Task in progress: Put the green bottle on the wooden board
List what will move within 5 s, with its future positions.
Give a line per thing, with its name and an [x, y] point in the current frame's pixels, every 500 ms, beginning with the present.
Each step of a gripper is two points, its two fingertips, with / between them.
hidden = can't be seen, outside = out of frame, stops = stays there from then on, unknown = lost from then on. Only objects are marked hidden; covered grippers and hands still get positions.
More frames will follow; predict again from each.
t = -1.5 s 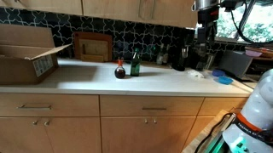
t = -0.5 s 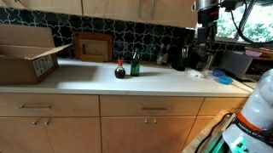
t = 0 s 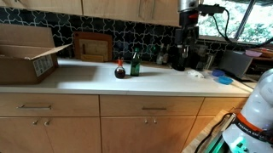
gripper: [192, 50]/[182, 53] [159, 52]/[146, 51] [151, 47]/[139, 46] [148, 49]/[136, 48] [144, 48]/[133, 44] [143, 47]/[133, 44] [141, 50]/[132, 47] [139, 51]/[131, 47] [141, 50]/[133, 46] [143, 49]/[136, 46] [143, 51]/[136, 48]

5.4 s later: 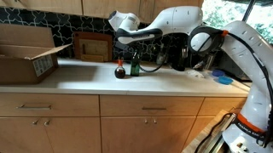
green glass bottle: [136, 64] [135, 63] [132, 61] [130, 60] [130, 61] [133, 62] [136, 60] [140, 58] [143, 58] [146, 58] [146, 60]
gripper: [142, 51]/[137, 50] [140, 51]/[137, 50] [135, 49]/[131, 48] [133, 48]/[130, 47] [133, 48]/[129, 48] [135, 49]/[132, 49] [140, 49]/[137, 49] [143, 44]/[141, 44] [147, 44]/[145, 45] [147, 44]/[144, 45] [147, 46]/[144, 47]

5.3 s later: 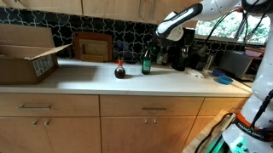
gripper: [148, 49]/[146, 49] [149, 49]/[147, 50] [151, 49]/[148, 49] [151, 48]/[148, 49] [154, 47]/[149, 49] [160, 48]/[153, 49] [159, 47]/[151, 47] [160, 46]/[151, 46] [158, 51]/[149, 51] stops

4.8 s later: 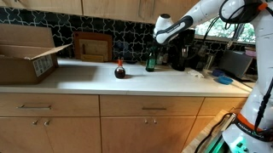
gripper: [157, 50]/[148, 51] [156, 50]/[150, 51] [157, 50]/[152, 51] [161, 50]/[153, 51] [159, 51]/[153, 51] [158, 51]/[153, 51] [157, 50]/[153, 50] [156, 50]/[152, 49] [154, 49]/[151, 48] [155, 47]/[152, 47] [156, 47]/[153, 46]

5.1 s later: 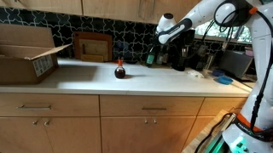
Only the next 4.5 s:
gripper: [156, 46]/[153, 46] [156, 45]/[153, 44] [158, 44]/[155, 43] [158, 43]/[155, 43] [158, 45]/[155, 45] [159, 46]/[155, 46] [161, 42]/[153, 42] [164, 45]/[155, 47] [163, 48]/[155, 50] [165, 52]/[157, 54]

